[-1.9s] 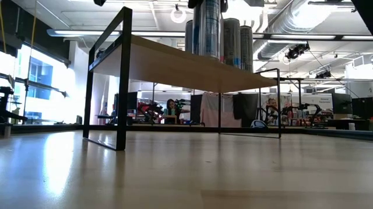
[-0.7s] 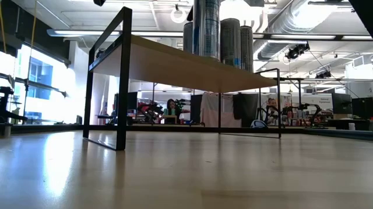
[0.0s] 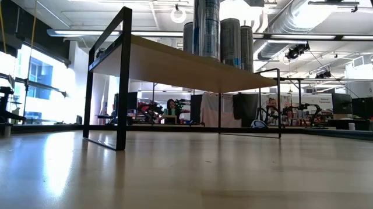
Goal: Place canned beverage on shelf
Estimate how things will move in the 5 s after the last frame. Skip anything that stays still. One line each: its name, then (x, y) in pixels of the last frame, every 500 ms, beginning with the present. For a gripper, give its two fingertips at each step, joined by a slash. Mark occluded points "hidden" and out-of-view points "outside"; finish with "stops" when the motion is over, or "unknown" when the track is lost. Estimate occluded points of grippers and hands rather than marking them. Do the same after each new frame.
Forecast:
silver can with red band: (209, 42) (209, 42) (211, 41) (213, 39) (214, 38) stops
robot's left gripper: outside (157, 19)/(162, 13) (182, 42)/(182, 42) (191, 48)/(191, 48) (193, 44)/(193, 44) (181, 31)/(181, 31) outside outside outside outside outside

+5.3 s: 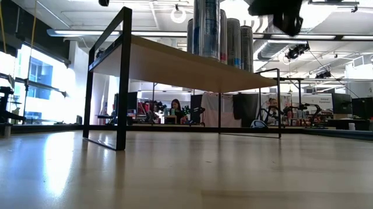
shiny blue and silver can: (206, 26) (206, 26) (206, 26) (203, 27) (196, 31) (193, 32) stops
robot's right gripper: (249, 10)/(249, 10) (236, 23)/(236, 23) (221, 40)/(221, 40) (217, 45)/(217, 45) (206, 37)/(206, 37) (202, 32)/(202, 32) (201, 32)/(201, 32) (199, 26)/(199, 26) (204, 33)/(204, 33) (213, 24)/(213, 24) (206, 17)/(206, 17)

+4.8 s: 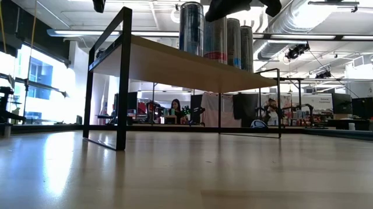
shiny blue and silver can: (191, 33) (191, 33) (190, 34) (188, 37) (187, 39) (185, 39) (185, 39) (185, 39) (184, 40) stops
robot's right gripper: (208, 19)/(208, 19) (196, 24)/(196, 24) (193, 32)/(193, 32) (192, 39)/(192, 39) (192, 41)/(192, 41) (189, 42)/(189, 42) (181, 37)/(181, 37) (191, 38)/(191, 38) (190, 41)/(190, 41) (184, 40)/(184, 40) (185, 40)/(185, 40)

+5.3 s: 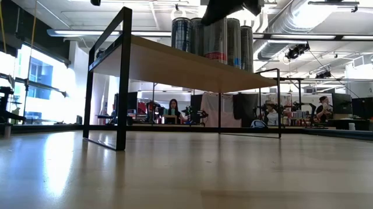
robot's right gripper: (203, 29)/(203, 29) outside outside outside outside outside outside outside outside outside outside

